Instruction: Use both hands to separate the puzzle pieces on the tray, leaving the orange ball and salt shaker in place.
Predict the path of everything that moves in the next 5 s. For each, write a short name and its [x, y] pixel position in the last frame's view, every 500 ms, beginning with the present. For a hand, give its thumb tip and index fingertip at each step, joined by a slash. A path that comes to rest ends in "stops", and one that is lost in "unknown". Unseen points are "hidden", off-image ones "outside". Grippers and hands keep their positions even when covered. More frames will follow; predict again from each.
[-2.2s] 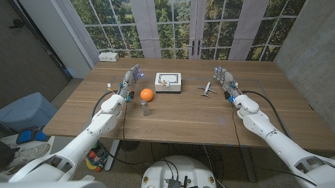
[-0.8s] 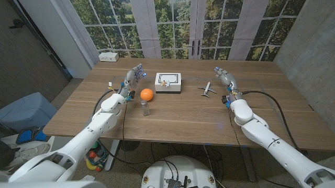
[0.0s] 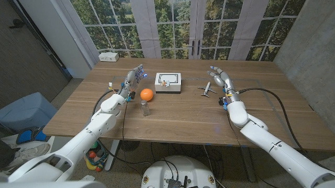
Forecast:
right robot hand: [208, 72]/[211, 67] [204, 74]/[207, 68] [198, 76]/[201, 69] [193, 77]/[195, 69] [187, 79]/[189, 70] [184, 80]/[185, 72] [181, 83]/[182, 74] [180, 87]/[180, 76] [178, 88]/[177, 78] [176, 90]/[175, 80] [175, 91]/[173, 81]

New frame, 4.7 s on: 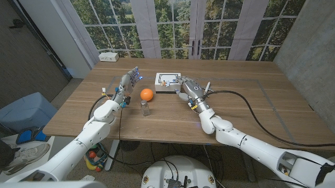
right robot hand: [176, 90]/[174, 80] [174, 91]/[172, 81] [173, 90]/[170, 82] [172, 89]/[168, 82] [170, 88]/[167, 82] [169, 87]/[166, 81] [168, 85]/[165, 80] [166, 85]/[164, 81] stops

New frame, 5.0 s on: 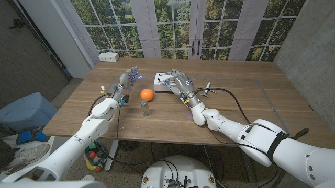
orange puzzle piece: [162, 83] [163, 81] [164, 78] [164, 77] [164, 75] [164, 73] [163, 72] [161, 72] stops
light blue puzzle piece: [165, 83] [166, 81] [167, 78] [167, 77] [167, 75] [167, 73] [166, 73] [165, 72] stops
left robot hand: [141, 77]/[137, 67] [142, 76]/[141, 66] [143, 75]/[145, 67] [146, 74]/[147, 66] [148, 73]/[148, 64] [151, 74]/[151, 64] [154, 74]/[153, 63] [156, 74]/[155, 64] [158, 74]/[158, 66] [160, 74]/[160, 68] [160, 73]/[161, 67]
right robot hand: [165, 83]/[164, 80] [166, 81]/[165, 79] [167, 79]/[166, 77] [168, 78]/[166, 76] [168, 76]/[166, 74] [168, 74]/[167, 72] [166, 73]/[166, 71] [165, 73]/[165, 71] stops

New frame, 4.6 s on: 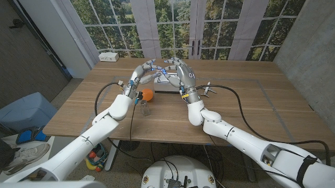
orange puzzle piece: [160, 71] [159, 71] [158, 71] [158, 71] [156, 71] [155, 71] [153, 70] [150, 71] [146, 74] [144, 77] [142, 79]
light blue puzzle piece: [163, 71] [163, 71] [163, 71] [162, 72] [163, 72] [163, 73] [165, 72] [166, 73] [169, 74] [172, 77] [174, 80]
left robot hand: [160, 74]/[161, 68] [160, 73]/[161, 67] [159, 73]/[161, 66] [158, 73]/[161, 66] [157, 72]/[159, 67] [155, 71]/[157, 68] [152, 71]/[155, 68] [149, 72]/[151, 69] [146, 75]/[148, 72] [144, 78]/[146, 75] [142, 80]/[144, 77]
right robot hand: [163, 72]/[164, 69] [163, 72]/[163, 70] [163, 72]/[163, 70] [162, 73]/[163, 70] [163, 73]/[163, 70] [163, 73]/[164, 70] [165, 73]/[165, 71] [166, 73]/[167, 71] [169, 74]/[170, 73] [172, 77]/[172, 75] [174, 81]/[175, 78]

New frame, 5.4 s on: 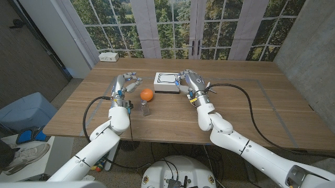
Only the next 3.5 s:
orange puzzle piece: [140, 81] [137, 85] [135, 87] [130, 98] [129, 100] stops
light blue puzzle piece: [176, 83] [177, 86] [177, 87] [177, 92] stops
left robot hand: [140, 83]/[141, 79] [136, 85]/[138, 83] [135, 86]/[136, 84] [140, 84]/[133, 78] [143, 80]/[132, 72] [142, 78]/[134, 69] [141, 76]/[136, 66] [140, 74]/[138, 64]
right robot hand: [176, 84]/[177, 80] [177, 87]/[178, 83] [177, 88]/[178, 85] [175, 89]/[178, 81] [173, 86]/[179, 75] [178, 82]/[182, 72] [183, 78]/[185, 69] [188, 73]/[187, 66]

